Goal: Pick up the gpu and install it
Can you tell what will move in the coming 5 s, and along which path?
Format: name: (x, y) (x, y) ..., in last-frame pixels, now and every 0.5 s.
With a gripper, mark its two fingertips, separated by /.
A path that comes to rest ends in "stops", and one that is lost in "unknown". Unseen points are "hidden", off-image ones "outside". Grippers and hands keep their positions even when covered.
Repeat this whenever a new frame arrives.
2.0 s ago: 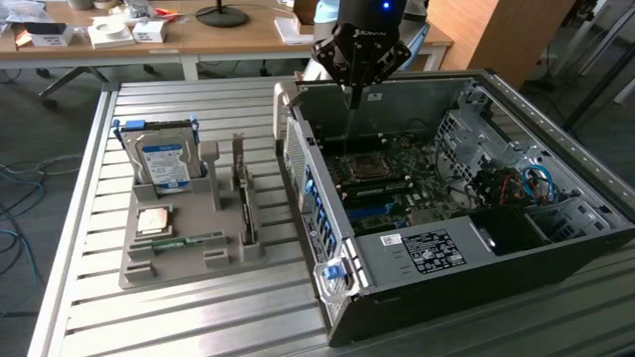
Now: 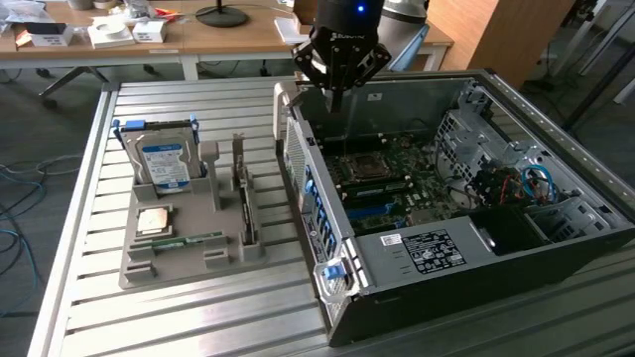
gripper: (332, 110)/(332, 110) (326, 111)/(325, 111) (319, 113)/(319, 113) (313, 115)/(312, 115) (308, 117)/(308, 117) (303, 119)/(302, 119) (297, 121)/(297, 121) (292, 122)/(292, 123) (288, 124)/(287, 124) (283, 125)/(283, 125) (278, 127)/(278, 127)

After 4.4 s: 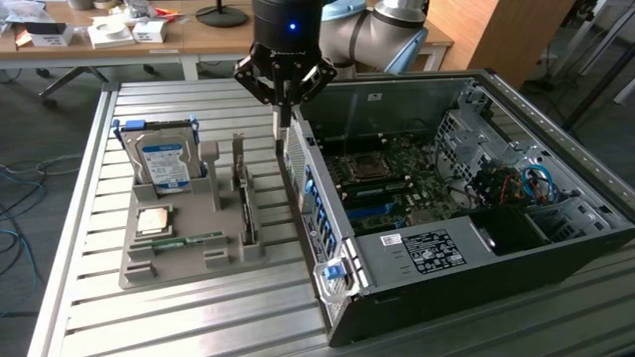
gripper: (284, 125)/(284, 125) (279, 126)/(279, 126) (273, 128)/(273, 128) (267, 129)/(266, 129) (261, 130)/(260, 131) (255, 132)/(255, 132) (254, 132)/(254, 132) (253, 132)/(253, 132) (249, 133)/(249, 133) (246, 133)/(245, 133) (243, 133)/(242, 133)

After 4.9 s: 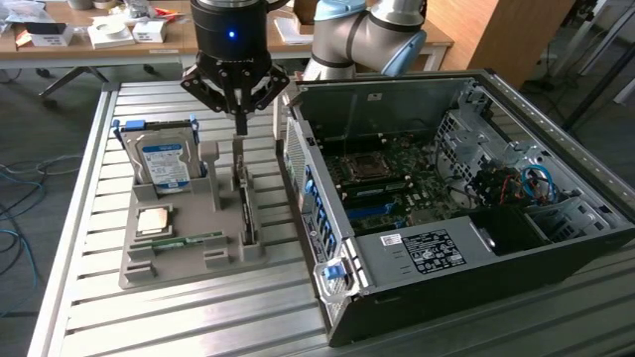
gripper: (243, 133)/(242, 133) (243, 133)/(242, 133) (243, 135)/(243, 135) (244, 140)/(243, 140) (245, 145)/(244, 145) (246, 150)/(245, 150) stops

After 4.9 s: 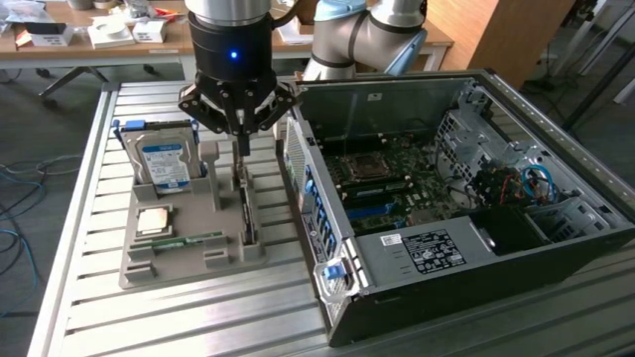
gripper: (245, 154)/(245, 154) (247, 154)/(243, 154) (254, 153)/(236, 155) (260, 152)/(230, 154) (260, 154)/(231, 157) (260, 159)/(231, 162) (260, 164)/(232, 166) (260, 168)/(233, 171) (260, 169)/(233, 171) (260, 172)/(233, 175) (261, 176)/(234, 179)

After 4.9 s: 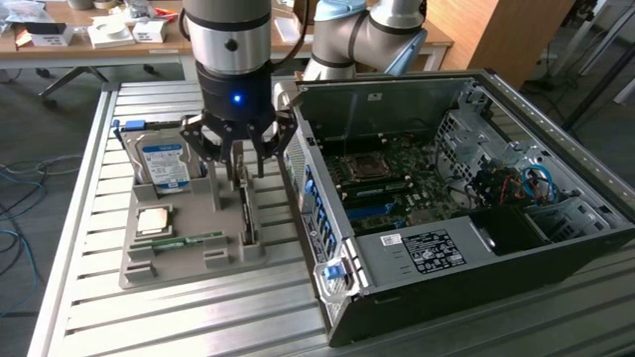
gripper: (261, 176)/(233, 178) (261, 180)/(234, 182) (261, 184)/(235, 187) (261, 188)/(235, 191) (261, 192)/(236, 195) (261, 196)/(236, 199) (261, 200)/(237, 202) (262, 202)/(237, 205) (262, 203)/(237, 205) (262, 206)/(237, 209) (262, 208)/(238, 211)

